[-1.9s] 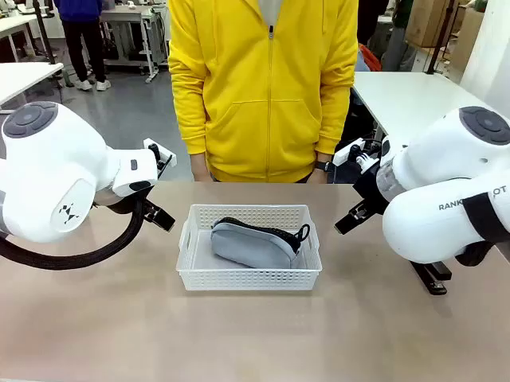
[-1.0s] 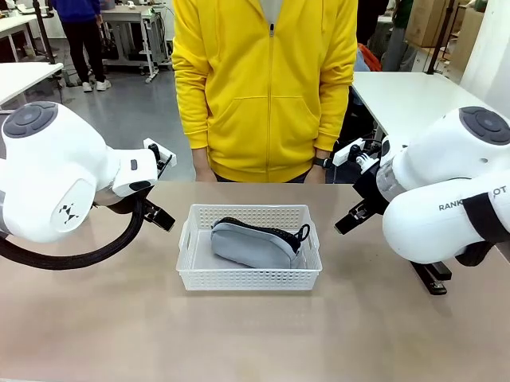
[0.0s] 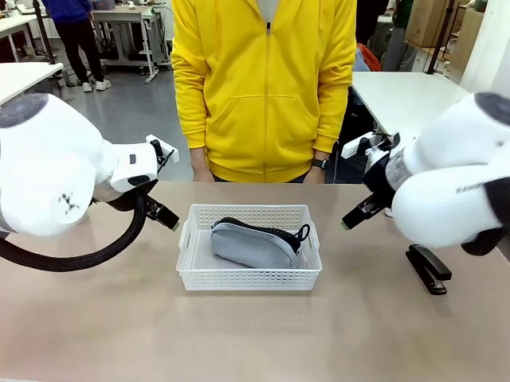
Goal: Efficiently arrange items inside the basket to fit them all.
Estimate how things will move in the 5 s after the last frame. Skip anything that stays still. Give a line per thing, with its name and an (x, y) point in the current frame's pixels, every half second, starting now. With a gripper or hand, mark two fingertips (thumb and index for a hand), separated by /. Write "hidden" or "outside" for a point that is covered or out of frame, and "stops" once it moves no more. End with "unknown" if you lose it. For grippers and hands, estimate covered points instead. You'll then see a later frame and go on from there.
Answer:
grey pencil case with black zipper: (255, 244) (255, 244) (255, 244) (254, 241) (265, 242) (276, 242) (286, 238) stops
hand on the left: (214, 186)/(207, 198) (212, 186)/(206, 198) (232, 167)/(231, 178) (239, 210)/(238, 224) (250, 213)/(247, 231) (260, 216)/(255, 237) (299, 236)/(296, 259) (246, 202)/(241, 219) (204, 186)/(198, 199) (186, 188)/(181, 201) (187, 189)/(183, 202)
hand on the right: (303, 190)/(308, 202) (297, 188)/(301, 201) (270, 162)/(265, 172) (255, 225)/(269, 224) (264, 223)/(278, 226) (274, 222)/(287, 228) (284, 224)/(300, 232) (296, 201)/(305, 212) (302, 188)/(307, 201) (292, 187)/(297, 200) (293, 188)/(297, 201)
robot's left gripper: (170, 227)/(143, 210) (87, 194)/(77, 197) outside outside outside stops
robot's right gripper: (366, 207)/(339, 223) (432, 197)/(416, 189) outside outside outside outside outside outside (472, 189)/(439, 180) (448, 185)/(414, 184) (446, 187)/(411, 186)

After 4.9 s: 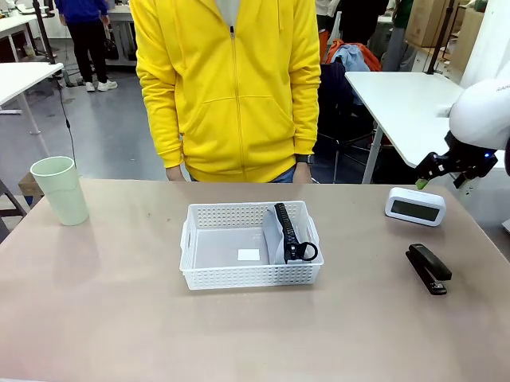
white digital clock: (415, 207) (415, 207) (415, 207) (415, 207) (415, 207) (415, 206) (416, 205) (417, 205) (417, 204) (445, 179) (468, 163)
hand on the left: (186, 189)/(181, 201) (194, 190)/(190, 203) (209, 191)/(203, 204) stops
hand on the right: (292, 188)/(297, 201) (294, 189)/(299, 202) (304, 189)/(308, 202) stops
robot's right gripper: (446, 186)/(412, 186) (434, 176)/(410, 189) (423, 175)/(425, 200) (423, 176)/(425, 200) (413, 181)/(416, 204) (406, 194)/(410, 213) (404, 202)/(408, 218) (401, 212)/(402, 216) (402, 207)/(404, 216) (419, 179)/(422, 189) (456, 169)/(461, 182)

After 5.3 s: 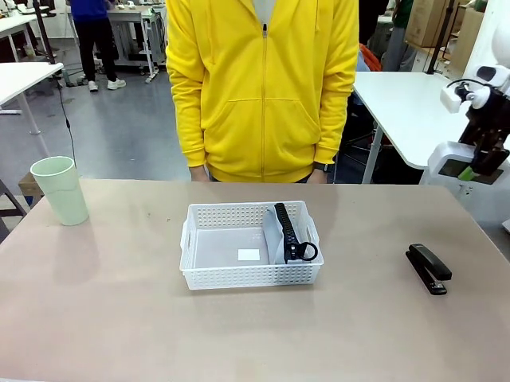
white digital clock: (470, 166) (445, 167) (347, 146) (246, 208) (230, 228) (232, 230) (228, 237) (235, 244) stops
hand on the left: (210, 189)/(205, 202) (213, 189)/(207, 202) (214, 189)/(209, 201) (214, 189)/(209, 201) (214, 189)/(209, 201) (214, 189)/(209, 201) (214, 189)/(209, 201) (214, 189)/(209, 201) (214, 189)/(209, 201) (222, 180)/(216, 193) (233, 165)/(228, 178)
hand on the right: (306, 191)/(311, 204) (308, 191)/(312, 204) (308, 191)/(312, 204) (307, 191)/(312, 204) (306, 191)/(311, 204) (305, 191)/(310, 204) (305, 191)/(310, 204) (305, 191)/(310, 204) (305, 191)/(310, 204) (292, 178)/(296, 190) (270, 156)/(272, 168)
robot's right gripper: (447, 169)/(452, 181) (417, 167)/(422, 178) (322, 154)/(323, 165) (234, 218)/(233, 230) (229, 228)/(224, 244) (226, 234)/(221, 249) (223, 239)/(214, 254) (231, 246)/(222, 260) (234, 240)/(222, 258) (242, 224)/(225, 248) (291, 193)/(274, 206)

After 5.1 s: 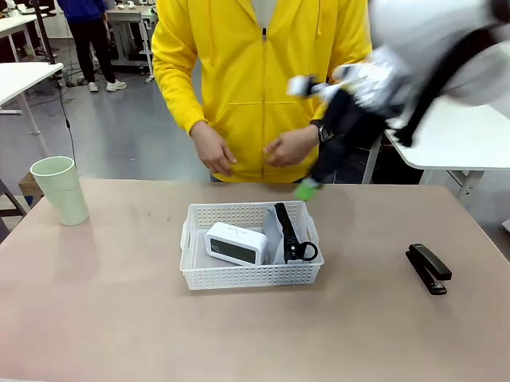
white digital clock: (236, 244) (233, 248) (231, 258) (231, 264) stops
hand on the left: (236, 162)/(230, 175) (233, 190)/(214, 216) (233, 222)/(198, 255) (226, 202)/(200, 229) (215, 181)/(202, 197) (195, 188)/(188, 200) (191, 194)/(186, 207) (192, 194)/(187, 206) (203, 192)/(197, 205) (216, 191)/(210, 204) (223, 191)/(217, 204)
hand on the right: (265, 151)/(267, 163) (249, 192)/(255, 219) (249, 219)/(262, 254) (254, 201)/(264, 239) (263, 178)/(270, 200) (279, 180)/(284, 192) (292, 186)/(297, 199) (296, 188)/(301, 201) (303, 189)/(308, 202) (316, 191)/(320, 203) (323, 192)/(327, 205)
robot's right gripper: (313, 188)/(299, 195) (434, 208)/(441, 191) (504, 221)/outside (498, 223)/outside (501, 222)/outside (501, 221)/outside (501, 221)/outside (499, 222)/outside (462, 221)/(439, 210) (471, 232)/(433, 239) (467, 232)/(430, 238)

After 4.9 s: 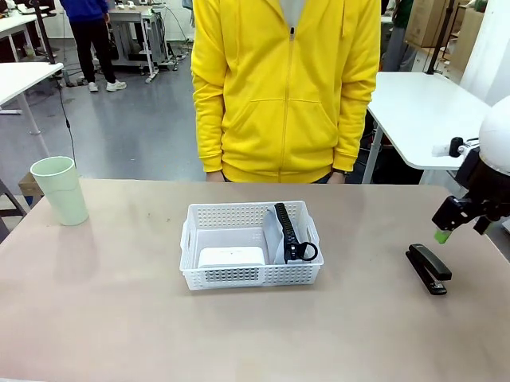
black stapler: (429, 269) (429, 269) (429, 269) (429, 269) (429, 269) (431, 269) (432, 269) (436, 263) (452, 228) (455, 233) (431, 220)
hand on the left: (226, 191)/(220, 204) (211, 192)/(206, 205) (207, 193)/(202, 206) (208, 193)/(202, 206) (209, 193)/(203, 205) stops
hand on the right: (326, 192)/(330, 205) (312, 193)/(316, 205) (307, 191)/(312, 204) (306, 192)/(311, 204) (305, 192)/(310, 205) (306, 193)/(310, 205) stops
robot's right gripper: (467, 232)/(430, 238) (454, 245)/(419, 251) (440, 274)/(406, 278) (435, 266)/(398, 267) (431, 267)/(403, 268) (425, 266)/(406, 266) (424, 265)/(409, 266) (426, 259)/(412, 259) (432, 222)/(419, 227) (436, 228)/(423, 232) (428, 222)/(414, 227)

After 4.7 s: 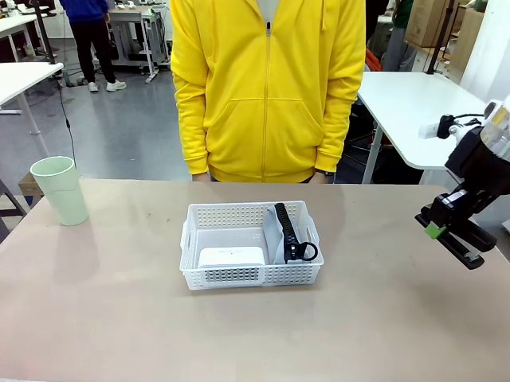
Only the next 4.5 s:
black stapler: (457, 236) (414, 209) (282, 196) (229, 188) (227, 194) (230, 215) (234, 232) (234, 239) (233, 241) (231, 243)
robot's right gripper: (435, 229)/(422, 233) (389, 198)/(376, 206) (256, 161)/(246, 173) (212, 193)/(203, 205) (215, 192)/(206, 203) (221, 216)/(213, 226) (221, 232)/(213, 241) (222, 239)/(214, 248) (222, 234)/(209, 249) (228, 216)/(210, 238)

